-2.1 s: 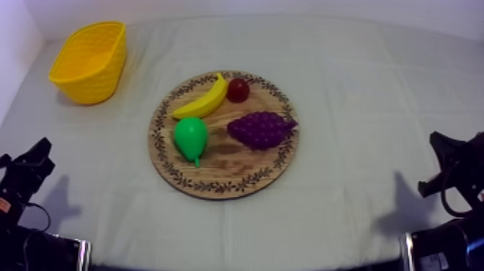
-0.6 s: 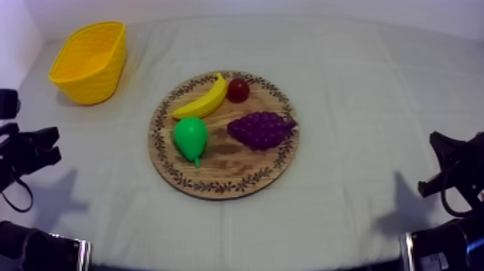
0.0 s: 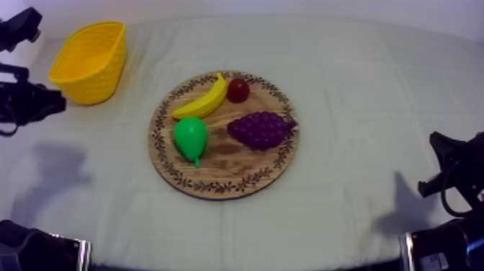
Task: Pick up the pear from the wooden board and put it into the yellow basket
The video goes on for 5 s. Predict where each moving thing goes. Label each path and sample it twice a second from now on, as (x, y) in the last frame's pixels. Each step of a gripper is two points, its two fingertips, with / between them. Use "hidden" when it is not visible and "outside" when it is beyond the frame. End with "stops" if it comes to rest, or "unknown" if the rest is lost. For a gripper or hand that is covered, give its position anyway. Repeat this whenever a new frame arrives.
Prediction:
robot's left gripper: (61, 112)/(61, 112) (83, 105)/(83, 105) (121, 96)/(121, 96) (163, 85)/(163, 85) (171, 85)/(173, 85) (155, 96)/(186, 96) (144, 101)/(198, 103) (150, 118)/(203, 124) (164, 127)/(213, 135) (165, 135)/(213, 143) (174, 138)/(208, 144)

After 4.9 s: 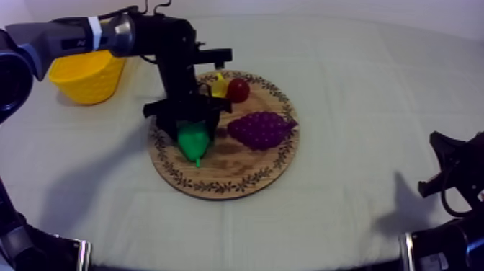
green pear: (194, 139) (192, 138) (180, 101) (164, 74) (134, 54) (94, 39) (72, 33) (77, 40) (83, 47) (93, 61) (102, 62)
robot's left gripper: (174, 138)/(208, 144) (173, 135)/(206, 141) (160, 103)/(196, 105) (145, 74)/(183, 73) (120, 62)/(155, 60) (78, 41)/(108, 35) (53, 32)/(81, 23) (56, 39)/(82, 30) (71, 53)/(96, 46) (77, 64)/(103, 56) (72, 66)/(107, 55)

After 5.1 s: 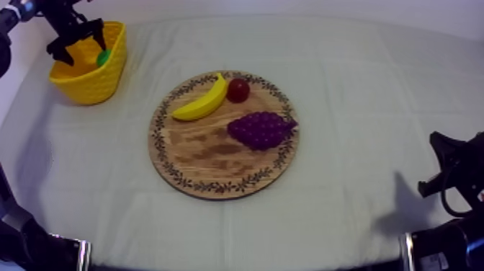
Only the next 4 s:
green pear: (104, 61) (95, 72) (94, 73) (95, 73) (96, 72) (97, 71) (98, 70) stops
robot's left gripper: (72, 66)/(106, 56) (67, 58)/(102, 47) (52, 53)/(90, 40) (35, 60)/(68, 46) (31, 79)/(58, 67) (37, 94)/(51, 89) (47, 114)/(50, 113) (53, 138)/(53, 138) (51, 145)/(51, 145)

